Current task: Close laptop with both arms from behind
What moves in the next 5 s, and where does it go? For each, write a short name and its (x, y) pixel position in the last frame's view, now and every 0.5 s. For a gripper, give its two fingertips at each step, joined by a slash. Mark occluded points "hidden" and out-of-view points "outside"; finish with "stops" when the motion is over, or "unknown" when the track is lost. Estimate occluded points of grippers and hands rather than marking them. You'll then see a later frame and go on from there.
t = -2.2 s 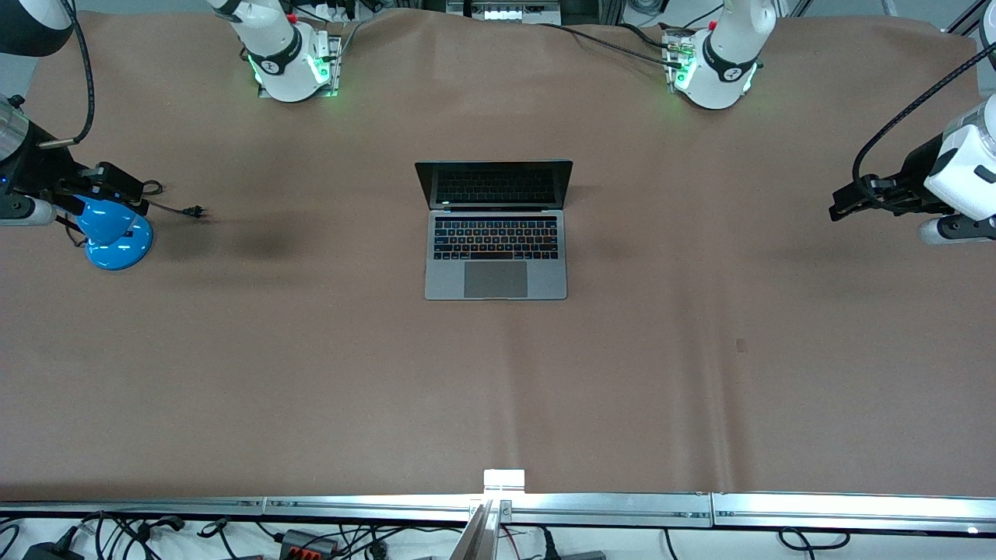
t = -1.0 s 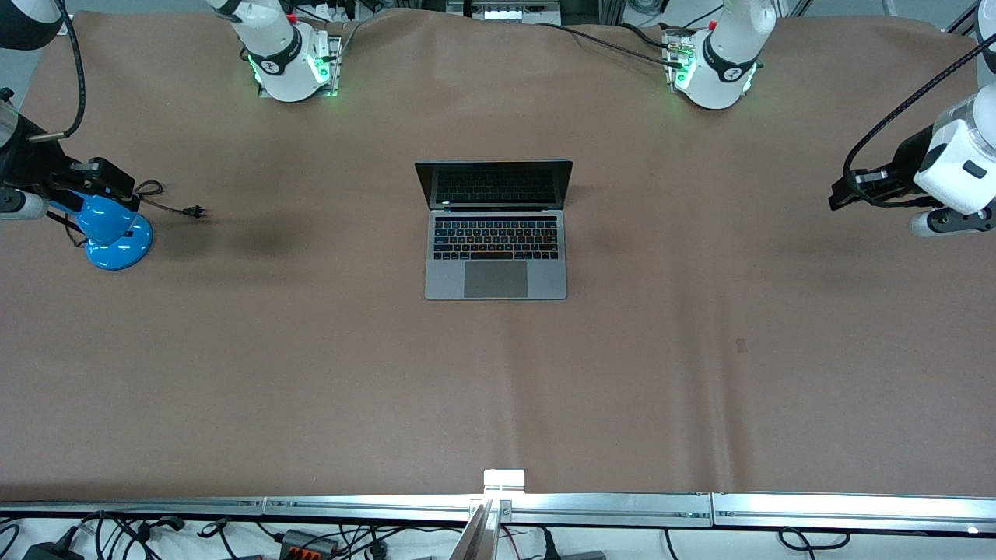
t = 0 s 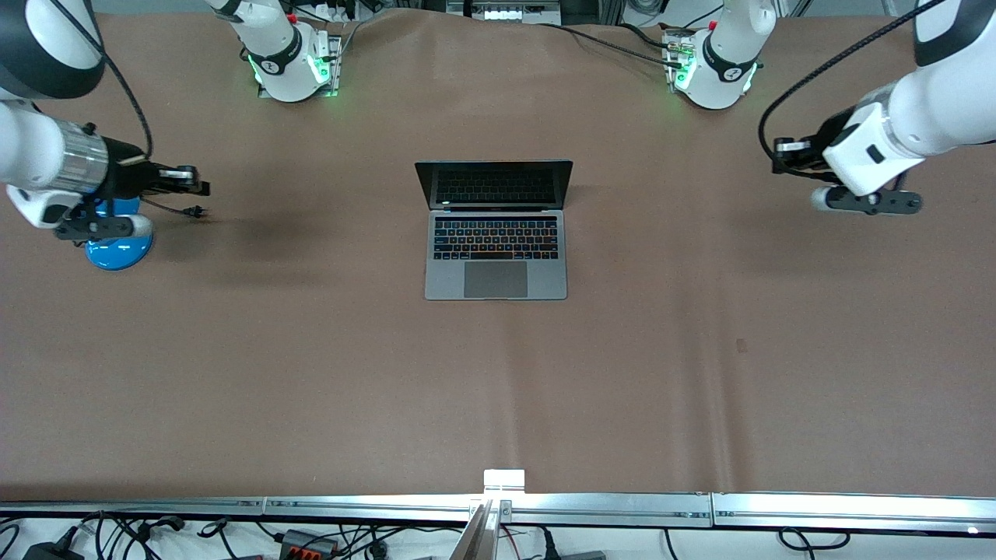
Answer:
grey laptop: (495, 230) (495, 230) (495, 230) (495, 231) (495, 234) (495, 243) (495, 250) stops
robot's left gripper: (775, 168)/(776, 168) (687, 144)/(688, 144) (603, 138)/(604, 138) (569, 145)/(570, 145) (552, 159)/(553, 159) (549, 175)/(550, 175) (552, 211)/(552, 211) (554, 241)/(554, 241) (547, 254)/(547, 254) (542, 261)/(542, 261) (576, 258)/(576, 258)
robot's right gripper: (205, 191)/(206, 191) (306, 165)/(307, 165) (378, 144)/(379, 144) (427, 124)/(427, 124) (438, 144)/(439, 144) (432, 170)/(433, 170) (431, 186)/(431, 186) (440, 221)/(440, 221) (443, 255)/(443, 255) (442, 261)/(442, 261) (441, 263)/(441, 263)

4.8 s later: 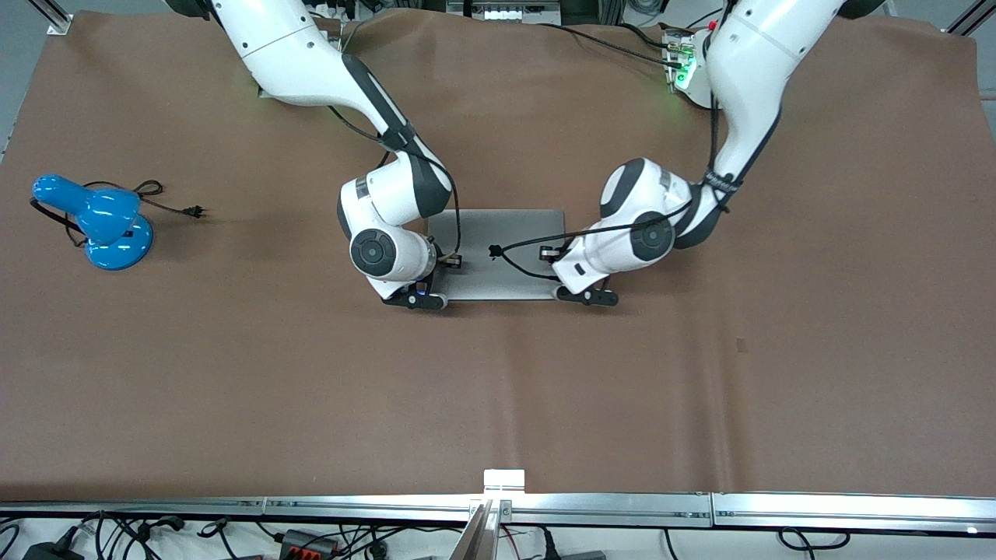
robot's left gripper: (553, 261)/(553, 261) (667, 239)/(669, 239) (823, 231)/(859, 224) (826, 216)/(883, 206) (829, 222)/(886, 212) (839, 226)/(899, 216) stops
robot's right gripper: (441, 261)/(441, 261) (422, 267)/(422, 268) (353, 257)/(358, 257) (256, 277)/(297, 278) (128, 278)/(186, 277) (78, 265)/(138, 265) (85, 239)/(144, 240) (91, 217)/(150, 217) (90, 217)/(149, 217) (86, 211)/(145, 210) (82, 208)/(141, 208)

